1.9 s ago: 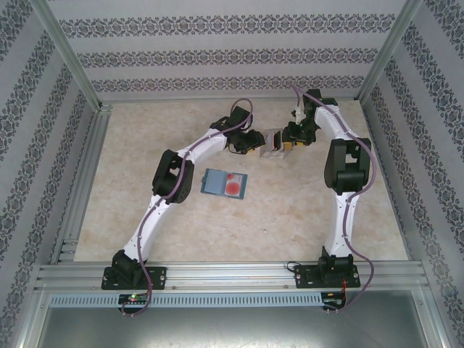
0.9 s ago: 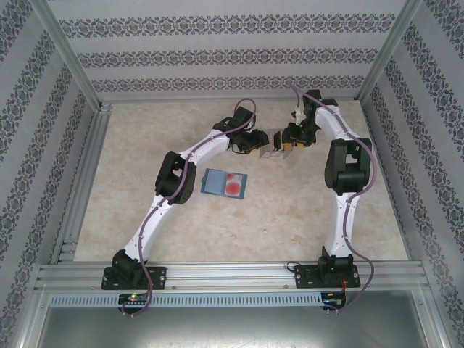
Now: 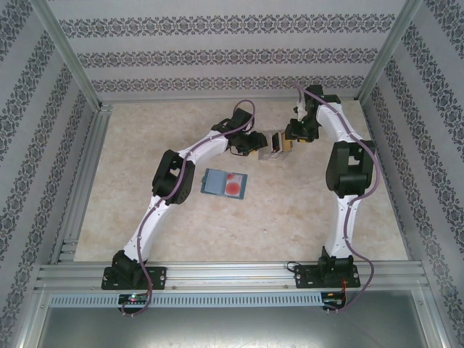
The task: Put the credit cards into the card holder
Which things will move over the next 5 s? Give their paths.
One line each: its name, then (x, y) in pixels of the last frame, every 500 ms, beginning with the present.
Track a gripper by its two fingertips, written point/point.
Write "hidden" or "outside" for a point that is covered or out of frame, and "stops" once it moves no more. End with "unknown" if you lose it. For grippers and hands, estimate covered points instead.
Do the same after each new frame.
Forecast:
robot's right gripper: (289, 140)/(299, 141) (283, 142)/(294, 143) (284, 136)/(294, 137) (273, 135)/(282, 135) (275, 140)/(285, 140) (278, 138)/(288, 138) (278, 139)/(288, 139) (277, 139)/(286, 139) (273, 141)/(282, 140) (275, 141)/(281, 141) (268, 143)/(275, 143)

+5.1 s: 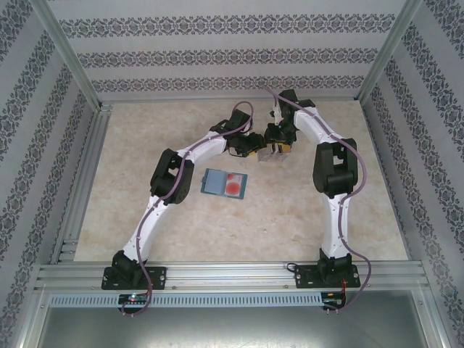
black credit card: (274, 144) (274, 144) (274, 144) (275, 144) (278, 143) (279, 142) (283, 133) (270, 149) (239, 183) (233, 182) (227, 182)
robot's left gripper: (256, 152)/(264, 148) (255, 152)/(264, 148) (255, 152)/(264, 148) (255, 152)/(264, 148) (255, 152)/(264, 148) (255, 152)/(264, 148) (252, 154)/(261, 150) (234, 142)/(246, 138) (202, 179)/(213, 175) (205, 183)/(213, 179) (206, 183)/(214, 180)
robot's right gripper: (268, 143)/(275, 144) (267, 142)/(274, 143) (264, 139)/(271, 141) (270, 140)/(273, 141) (275, 141)/(275, 141) (279, 139)/(279, 139) (288, 131)/(288, 131) (276, 148)/(276, 148) (243, 181)/(244, 181) (235, 181)/(236, 181) (230, 179)/(231, 179)

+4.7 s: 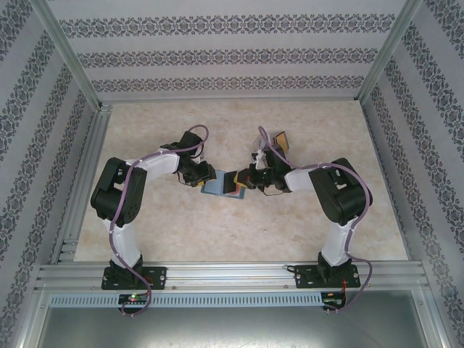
teal card holder wallet: (224, 183) (224, 185) (224, 186) (224, 186) (224, 186) (223, 186) (219, 185) (216, 184) (216, 184) (216, 184) (212, 185)
black credit card: (231, 182) (225, 183) (219, 183) (216, 183) (216, 184) (216, 184) (217, 185) hidden hidden hidden hidden
robot's left gripper: (205, 183)/(214, 180) (206, 183)/(214, 180) (206, 183)/(213, 181) (205, 184)/(212, 181) (204, 186)/(211, 183) (202, 189)/(209, 186) (204, 190)/(211, 187) (199, 194)/(207, 191) (200, 169)/(206, 165) (227, 158)/(231, 155) (210, 179)/(213, 177)
robot's right gripper: (235, 181)/(235, 181) (230, 180)/(230, 180) (224, 182)/(224, 182) (219, 183)/(221, 184) (228, 176)/(236, 180) (242, 190)/(251, 194) (226, 180)/(234, 185) (213, 177)/(221, 181) (216, 177)/(224, 181) (230, 191)/(233, 192) (219, 187)/(222, 188)

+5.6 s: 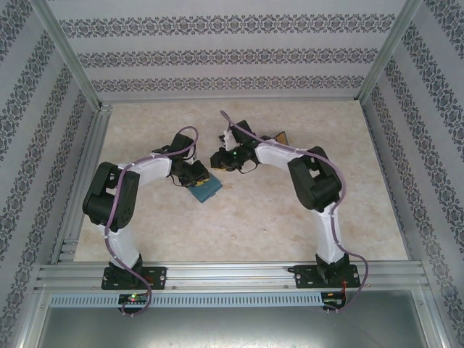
teal card holder wallet: (204, 187) (204, 187) (203, 187) (203, 187) (206, 185) (209, 182) (212, 178) (212, 177) (211, 178) (216, 181) (218, 183)
robot's left gripper: (205, 182)/(208, 180) (199, 176)/(205, 173) (193, 181)/(200, 177) (195, 184)/(201, 180) (195, 184)/(201, 180) (198, 183)/(203, 180) (200, 183)/(206, 179) stops
robot's right gripper: (211, 166)/(215, 167) (220, 187)/(226, 185) (210, 196)/(217, 192) (210, 198)/(218, 192) (217, 192)/(217, 191) (221, 186)/(221, 186) (225, 177)/(225, 177) (221, 174)/(222, 174) (221, 178)/(221, 178) (221, 176)/(224, 176) (227, 176)/(234, 176)

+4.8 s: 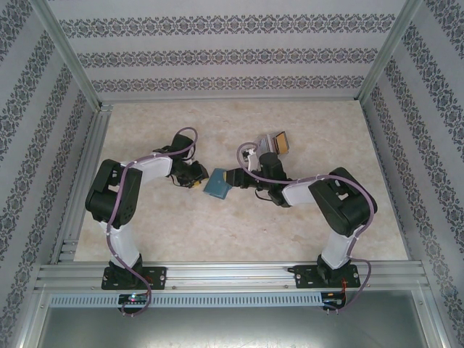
teal card holder wallet: (218, 183) (218, 183) (222, 184) (224, 182) (226, 182) (227, 183) stops
robot's left gripper: (201, 183)/(207, 179) (202, 183)/(208, 180) (205, 185)/(212, 182) (205, 183)/(212, 180) (217, 169)/(224, 167) (221, 178)/(225, 176) (221, 178)/(225, 176) (222, 178)/(224, 177) stops
robot's right gripper: (224, 174)/(230, 173) (232, 177)/(239, 177) (227, 185)/(236, 182) (230, 182)/(237, 178) (235, 180)/(236, 179) (247, 178)/(247, 178) (235, 166)/(242, 165) (231, 174)/(239, 172) (235, 172)/(238, 171) (240, 173)/(241, 173) (231, 177)/(232, 177)

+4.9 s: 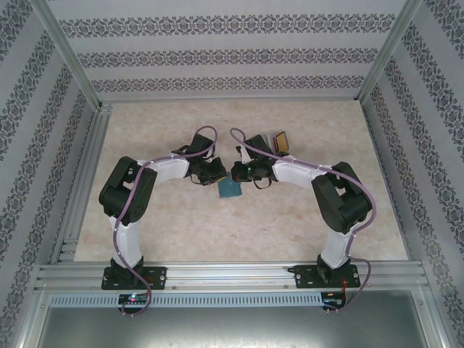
robot's left gripper: (224, 178)/(225, 177) (225, 178)/(226, 178) (225, 178)/(226, 178) (225, 178)/(226, 178) (225, 178)/(226, 178) (219, 178)/(226, 175) (181, 152)/(197, 146) (117, 174)/(144, 163) (109, 185)/(136, 175) (116, 182)/(142, 176) (130, 166)/(155, 164)
robot's right gripper: (233, 176)/(234, 176) (231, 179)/(232, 179) (232, 180)/(233, 180) (231, 182)/(231, 182) (231, 184)/(231, 184) (231, 185)/(237, 184) (254, 150)/(273, 144) (308, 160)/(335, 165) (320, 165)/(346, 172) (311, 166)/(337, 169) (305, 162)/(330, 165)

